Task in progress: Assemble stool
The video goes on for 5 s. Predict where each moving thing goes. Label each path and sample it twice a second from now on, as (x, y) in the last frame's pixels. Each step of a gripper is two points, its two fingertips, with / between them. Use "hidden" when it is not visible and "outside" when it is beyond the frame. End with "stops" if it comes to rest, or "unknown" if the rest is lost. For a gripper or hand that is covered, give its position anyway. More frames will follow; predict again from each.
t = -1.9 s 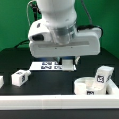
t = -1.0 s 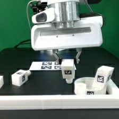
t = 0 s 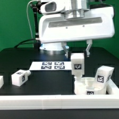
white stool leg: (78, 66) (80, 67) (83, 70) (81, 71) (83, 73) (83, 73) (82, 74) (82, 74) (81, 75) stops
gripper: (71, 58)/(83, 57) (74, 59)/(86, 58) (76, 62)/(88, 61) (75, 63)/(87, 62) (77, 65)/(88, 65) (77, 65)/(89, 64) (76, 66)/(87, 66) (77, 66)/(88, 66) (72, 65)/(94, 64) (71, 63)/(93, 61) (70, 65)/(92, 64)

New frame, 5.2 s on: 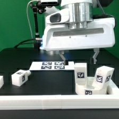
white stool leg: (103, 78) (103, 78) (103, 78) (103, 78) (103, 78) (104, 78) (104, 78) (105, 78) (105, 78) stops
gripper: (68, 65)/(90, 64) (68, 65)/(90, 64) (69, 67)/(91, 66) (75, 68)/(86, 67) (75, 67)/(86, 68) (77, 67)/(86, 69) (81, 66)/(86, 70) (82, 66)/(85, 70) (85, 67)/(82, 70) (87, 67)/(83, 70) (88, 68)/(82, 71)

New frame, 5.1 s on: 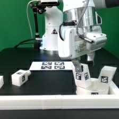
gripper: (89, 67)/(81, 71) (88, 60)/(81, 63) (84, 60)/(87, 64) (80, 61)/(93, 64) (75, 61)/(95, 63) (70, 62)/(94, 62) (73, 64)/(95, 62) (75, 65)/(92, 62) (75, 68)/(90, 65) (75, 71)/(91, 67) (78, 70)/(87, 68)

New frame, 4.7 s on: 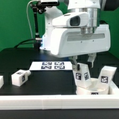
white stool leg: (82, 76) (81, 76) (82, 76) (79, 77) (82, 77) (85, 77) (86, 77) (85, 78) (86, 78) (85, 78) (85, 78)
round white stool seat: (93, 88) (91, 88) (91, 88) (89, 89) (91, 89) (93, 89) stops
white stool leg: (106, 78) (104, 78) (104, 78) (102, 79) (104, 79) (106, 79) (106, 80) (105, 81) stops
gripper: (78, 70)/(87, 68) (78, 70)/(87, 68) (77, 69)/(88, 69) (72, 69)/(84, 70) (77, 69)/(86, 70) (80, 69)/(86, 71) (81, 69)/(84, 71) (86, 69)/(83, 71) (88, 69)/(83, 71) (87, 69)/(81, 71) (89, 67)/(80, 68)

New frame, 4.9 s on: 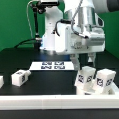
gripper: (88, 69)/(81, 70) (92, 62)/(80, 63) (86, 62)/(86, 63) (76, 64)/(91, 64) (71, 64)/(91, 64) (70, 62)/(93, 61) (79, 63)/(100, 62) (79, 64)/(99, 63) (82, 65)/(102, 63) (76, 67)/(95, 63) (72, 71)/(91, 67)

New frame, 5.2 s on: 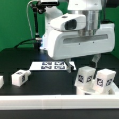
white stool leg: (85, 78) (84, 78) (84, 79) (83, 79) (81, 79) (81, 78) (81, 78) (80, 78) stops
white stool leg: (104, 81) (104, 82) (104, 82) (104, 82) (104, 83) (104, 83) (103, 83) (102, 83) (101, 83) stops
gripper: (72, 71)/(91, 68) (77, 70)/(87, 69) (76, 70)/(87, 69) (78, 69)/(89, 71) (80, 69)/(89, 71) (81, 68)/(87, 72) (83, 68)/(85, 72) (85, 68)/(82, 72) (86, 67)/(82, 71) (74, 57)/(72, 62) (66, 56)/(64, 62)

